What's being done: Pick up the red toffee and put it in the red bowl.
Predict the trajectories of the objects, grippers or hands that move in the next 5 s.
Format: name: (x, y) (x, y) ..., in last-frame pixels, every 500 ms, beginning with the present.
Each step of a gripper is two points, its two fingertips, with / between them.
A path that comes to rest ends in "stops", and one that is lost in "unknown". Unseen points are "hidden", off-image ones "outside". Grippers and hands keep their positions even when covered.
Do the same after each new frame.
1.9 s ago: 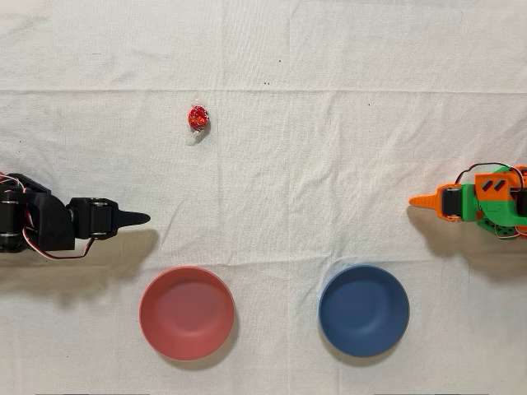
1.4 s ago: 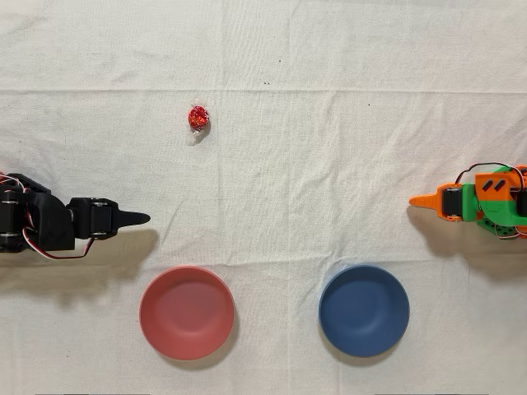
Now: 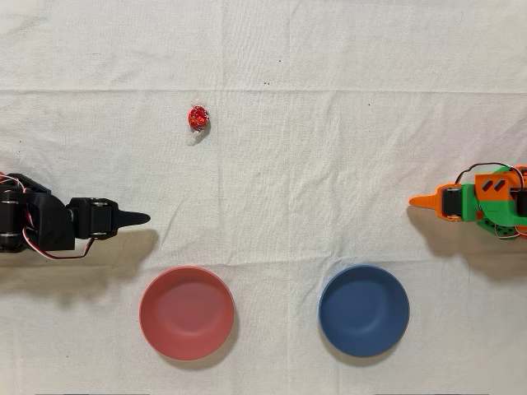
gripper: (147, 217)/(147, 217) (147, 216)/(147, 216) (150, 204)/(150, 204) (165, 166)/(165, 166) (166, 125)/(166, 125) (181, 111)/(181, 111) (187, 107)/(189, 105) (184, 113)/(210, 88) (190, 114)/(217, 89) (195, 132)/(222, 110) (185, 140)/(213, 119)

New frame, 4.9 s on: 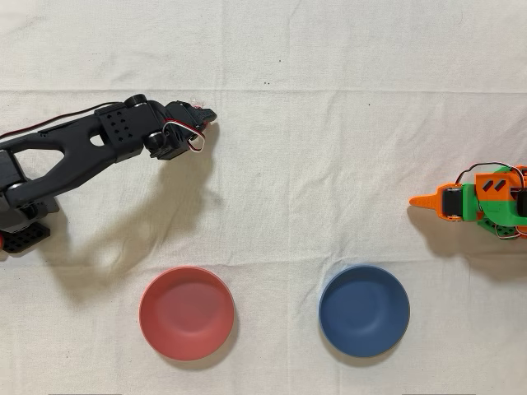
red wrapped toffee: (198, 119) (201, 121) (203, 122) (203, 123) (203, 123) (203, 123) (188, 130) (177, 158) (171, 228) (172, 275) (175, 296)
gripper: (186, 140)/(214, 119) (189, 136)/(217, 115) (194, 124)/(221, 101) (194, 125)/(219, 104) (197, 125)/(215, 109) (199, 127)/(209, 119) (190, 130)/(199, 121) (173, 154)/(184, 145) (172, 228)/(183, 223) (172, 295)/(183, 296) (174, 312)/(184, 315)

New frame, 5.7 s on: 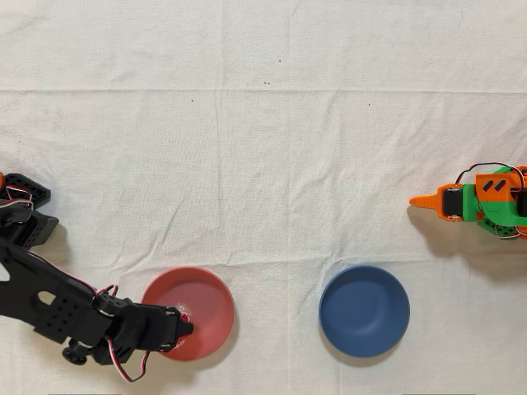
red wrapped toffee: (179, 326) (179, 320) (190, 328) stops
gripper: (180, 327)/(190, 329) (180, 322)/(190, 323) (177, 318)/(207, 321) (179, 319)/(212, 321) (168, 324)/(175, 324) (165, 301)/(165, 301) (171, 231)/(171, 231) (161, 210)/(163, 211) (160, 208)/(160, 208) (147, 208)/(147, 208) (147, 208)/(147, 208)

